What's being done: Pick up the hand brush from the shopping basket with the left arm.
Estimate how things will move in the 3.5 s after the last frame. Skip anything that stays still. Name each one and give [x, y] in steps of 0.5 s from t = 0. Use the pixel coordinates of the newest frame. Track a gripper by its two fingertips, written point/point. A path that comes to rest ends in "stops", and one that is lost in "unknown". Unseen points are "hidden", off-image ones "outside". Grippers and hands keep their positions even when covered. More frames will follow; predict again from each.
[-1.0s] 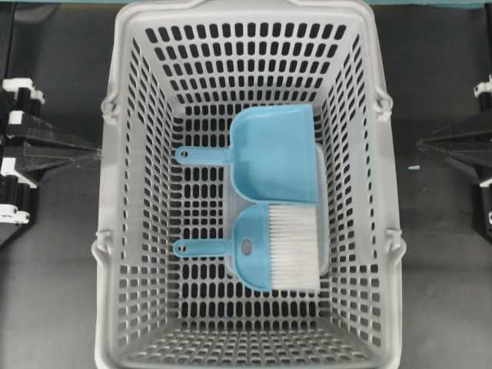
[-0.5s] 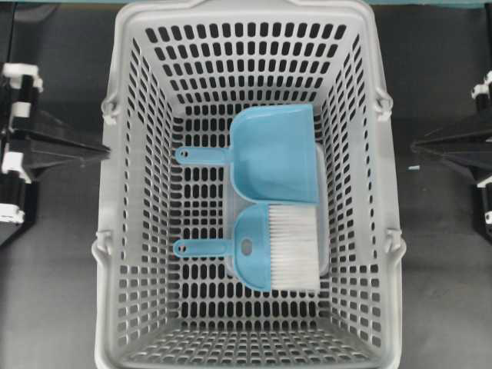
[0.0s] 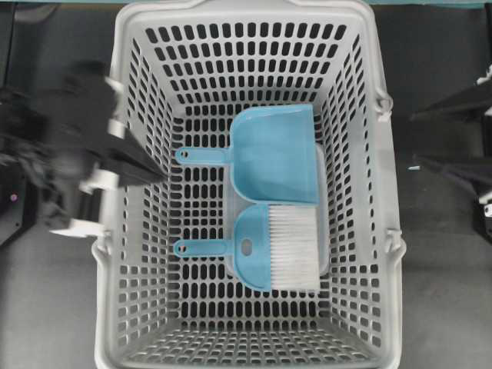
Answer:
blue hand brush: [262, 248] [262, 248] [262, 248] [262, 248] [262, 248] [268, 250] [270, 204] [269, 206]
robot's left gripper: [168, 176]/[167, 182] [198, 178]/[194, 238] [210, 214]/[208, 270] [210, 223]/[210, 276] [211, 233]/[211, 269] [217, 246]/[217, 265] [200, 207]/[200, 231] [199, 207]/[199, 232]

